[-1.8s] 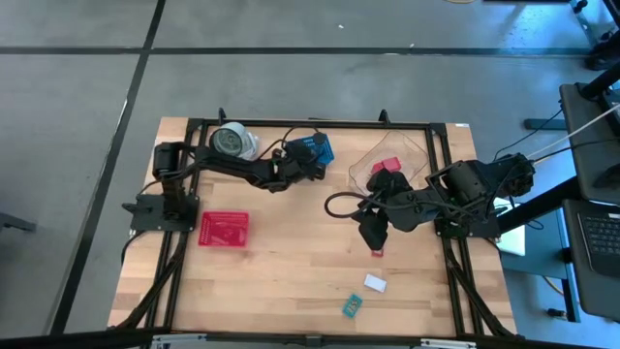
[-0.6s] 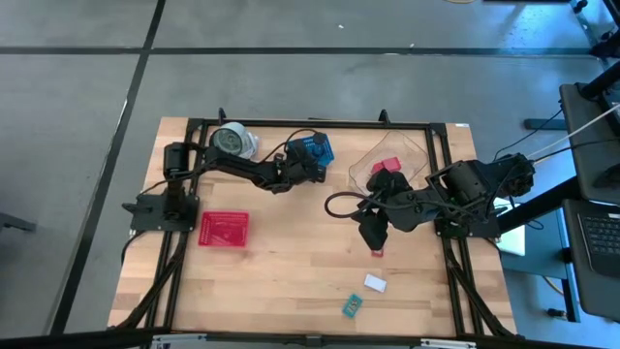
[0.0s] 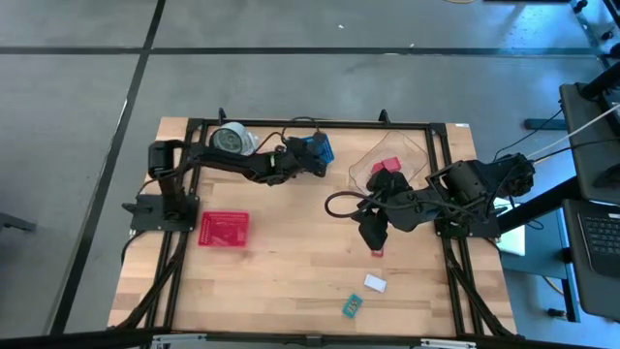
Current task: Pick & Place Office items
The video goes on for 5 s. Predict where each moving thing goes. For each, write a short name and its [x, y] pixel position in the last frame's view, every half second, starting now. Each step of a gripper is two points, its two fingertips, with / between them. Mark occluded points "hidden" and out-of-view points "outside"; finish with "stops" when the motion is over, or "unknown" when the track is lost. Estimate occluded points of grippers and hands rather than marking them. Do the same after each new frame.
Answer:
small red box: [378, 247] [378, 247] [378, 247] [378, 247] hidden hidden hidden hidden hidden hidden [323, 268]
robot's left gripper: [307, 151]/[320, 155] [309, 168]/[318, 181] [302, 237]/[298, 257] [295, 246]/[292, 266] [293, 243]/[293, 263] [290, 248]/[289, 269] [281, 249]/[279, 270] [274, 254]/[271, 274] [273, 257]/[269, 277] [274, 256]/[270, 276] [280, 257]/[269, 274]
robot's right gripper: [351, 216]/[358, 207] [351, 217]/[357, 207] [340, 212]/[346, 202] [341, 235]/[345, 223] [369, 249]/[373, 236] [383, 241]/[401, 224] [363, 248]/[383, 239] [364, 245]/[386, 245] [369, 250]/[387, 251] [373, 253]/[383, 253] [345, 269]/[352, 263]

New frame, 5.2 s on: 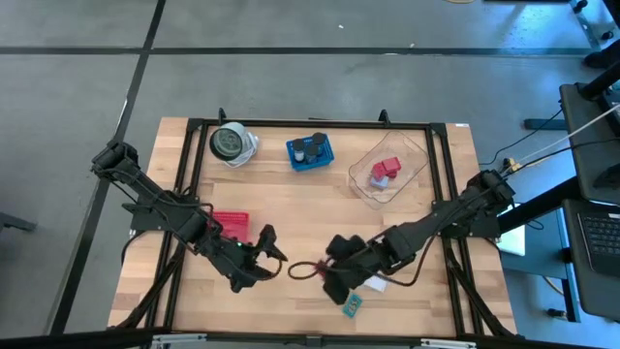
small red box: [323, 268] [305, 274] [295, 272] [295, 272] [284, 266] [267, 254] [249, 243] [236, 238] stops
robot's left gripper: [287, 260]/[276, 275] [297, 267]/[287, 282] [297, 266]/[288, 280] [299, 262]/[294, 270] [297, 265]/[294, 270] [296, 259]/[293, 264] [254, 231]/[254, 236] [224, 228]/[226, 233] [212, 225]/[215, 230] [216, 227]/[218, 231] [215, 225]/[218, 234]
robot's right gripper: [326, 279]/[331, 270] [309, 284]/[311, 272] [300, 280]/[300, 268] [299, 279]/[299, 267] [298, 276]/[298, 263] [303, 273]/[303, 253] [333, 262]/[340, 243] [340, 270]/[349, 251] stops

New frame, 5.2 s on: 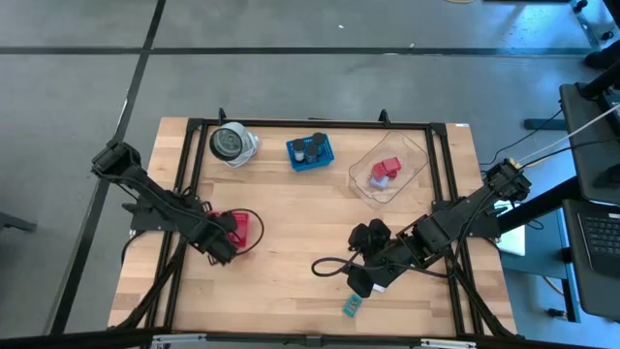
small white box: [375, 283] [375, 283] [375, 283] hidden hidden hidden hidden [318, 238] [307, 221] [300, 210] [297, 208]
robot's left gripper: [214, 227]/[218, 237] [219, 229]/[223, 241] [244, 239]/[245, 253] [251, 242]/[251, 256] [251, 242]/[251, 255] [252, 240]/[252, 254] [255, 233]/[257, 246] [278, 227]/[281, 241] [288, 214]/[292, 229] [295, 202]/[300, 216] [300, 202]/[304, 211]
robot's right gripper: [340, 270]/[350, 250] [348, 286]/[356, 266] [370, 304]/[377, 283] [376, 298]/[382, 274] [376, 291]/[381, 269] [375, 290]/[379, 276] [362, 290]/[365, 279] [321, 250]/[326, 238] [305, 219]/[310, 208] [301, 209]/[306, 198] [300, 208]/[304, 199]

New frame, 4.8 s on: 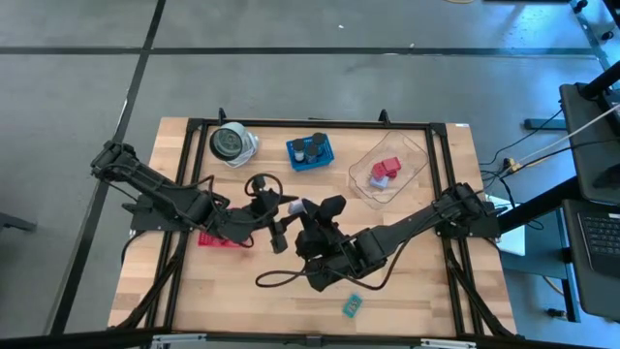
small white box: [297, 207] [297, 208] [294, 211] [274, 206] hidden hidden hidden hidden hidden hidden hidden
robot's left gripper: [299, 199]/[304, 212] [302, 207]/[304, 211] [302, 208]/[303, 213] [279, 199]/[281, 204] [232, 220]/[234, 223] [219, 226]/[220, 230] [219, 226]/[221, 230] [218, 225]/[221, 232] [225, 228]/[230, 241] [230, 235]/[235, 247] [231, 233]/[237, 245]
robot's right gripper: [300, 208]/[304, 199] [300, 208]/[304, 198] [294, 223]/[300, 203] [313, 264]/[321, 236] [325, 270]/[335, 244] [324, 270]/[334, 245] [323, 270]/[333, 245] [323, 270]/[333, 245] [328, 282]/[338, 256] [353, 313]/[350, 289] [357, 317]/[347, 298]

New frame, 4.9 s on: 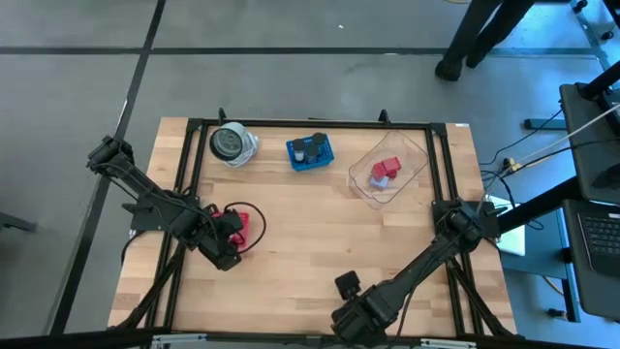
small teal box: hidden hidden hidden hidden hidden hidden hidden [299, 248] [290, 243] [284, 243] [283, 242]
robot's left gripper: [231, 233]/[237, 245] [235, 235]/[241, 246] [238, 234]/[244, 245] [239, 234]/[245, 246] [239, 234]/[245, 246] [257, 226]/[260, 240] [286, 232]/[287, 250] [289, 241]/[287, 265] [297, 231]/[293, 263] [301, 228]/[297, 260] [301, 231]/[298, 254]
robot's right gripper: [357, 318]/[348, 297] [357, 317]/[346, 299] [353, 312]/[342, 295] [351, 310]/[343, 298] [348, 308]/[344, 297] [321, 282]/[322, 268] [300, 254]/[305, 238] [295, 255]/[299, 238] [285, 251]/[288, 235] [278, 248]/[281, 232] [278, 248]/[281, 232]

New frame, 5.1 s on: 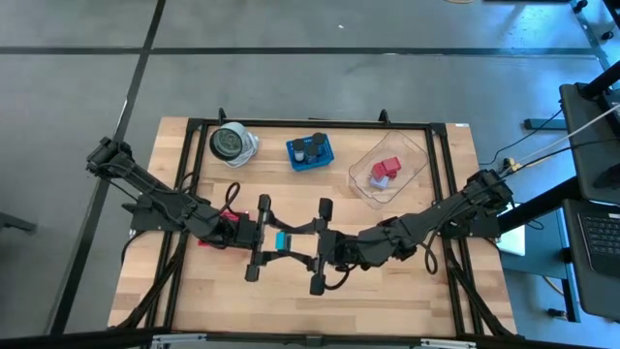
small teal box: [283, 241] [283, 240] [283, 236] [282, 230] hidden hidden hidden hidden hidden hidden [238, 226]
robot's left gripper: [301, 232]/[298, 253] [300, 236]/[298, 250] [300, 235]/[298, 250] [286, 225]/[288, 236] [233, 223]/[238, 231] [219, 225]/[225, 233] [223, 227]/[228, 234] [226, 226]/[231, 233] [229, 229]/[235, 236] [228, 228]/[234, 239] [226, 215]/[232, 227]
robot's right gripper: [278, 248]/[281, 232] [278, 248]/[281, 232] [284, 258]/[288, 227] [321, 251]/[326, 222] [324, 246]/[330, 219] [324, 246]/[330, 219] [324, 246]/[330, 219] [324, 246]/[330, 219] [324, 246]/[330, 219] [324, 246]/[330, 219] [327, 261]/[329, 233]

